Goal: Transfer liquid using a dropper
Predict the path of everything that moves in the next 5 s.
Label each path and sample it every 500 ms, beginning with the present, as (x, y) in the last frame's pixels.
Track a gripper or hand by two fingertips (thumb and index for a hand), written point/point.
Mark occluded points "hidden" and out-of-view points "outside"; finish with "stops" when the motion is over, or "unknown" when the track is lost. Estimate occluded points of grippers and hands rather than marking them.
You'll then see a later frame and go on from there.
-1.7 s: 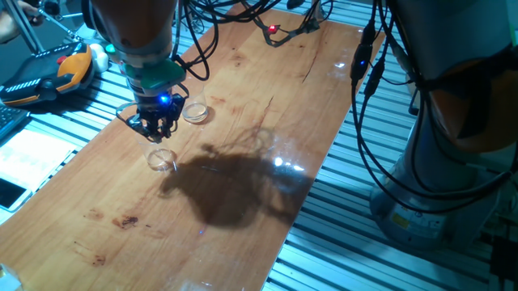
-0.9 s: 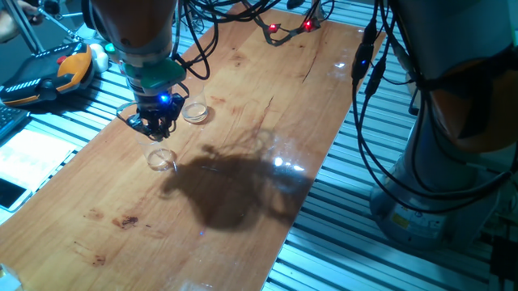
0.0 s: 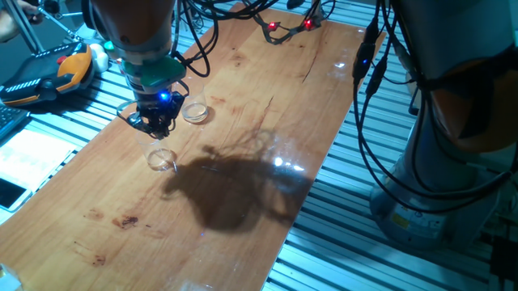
human hand: (37, 12)/(40, 20) (37, 12)/(40, 20) (37, 12)/(40, 20) (37, 12)/(40, 20) (37, 12)/(40, 20) (37, 12)/(40, 20) (37, 12)/(40, 20) (36, 10)/(40, 18) (34, 7)/(38, 16) (30, 3)/(34, 11) outside
gripper: (161, 134)/(162, 134) (160, 135)/(164, 133) (161, 135)/(163, 134) (161, 135)/(162, 134) (161, 135)/(162, 135) (160, 136)/(164, 134) (158, 137)/(165, 133) (157, 136)/(166, 131) (154, 131)/(164, 126) (154, 128)/(164, 123) (165, 104)/(168, 102)

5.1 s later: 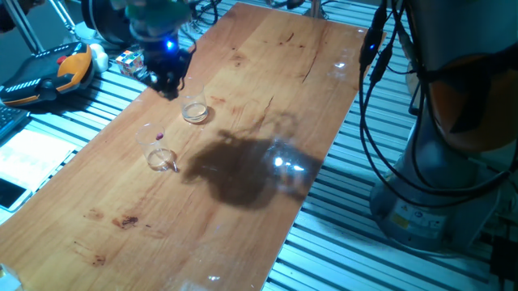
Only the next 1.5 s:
gripper: (173, 94)/(173, 94) (189, 82)/(189, 82) (194, 80)/(194, 80) (194, 80)/(194, 80)

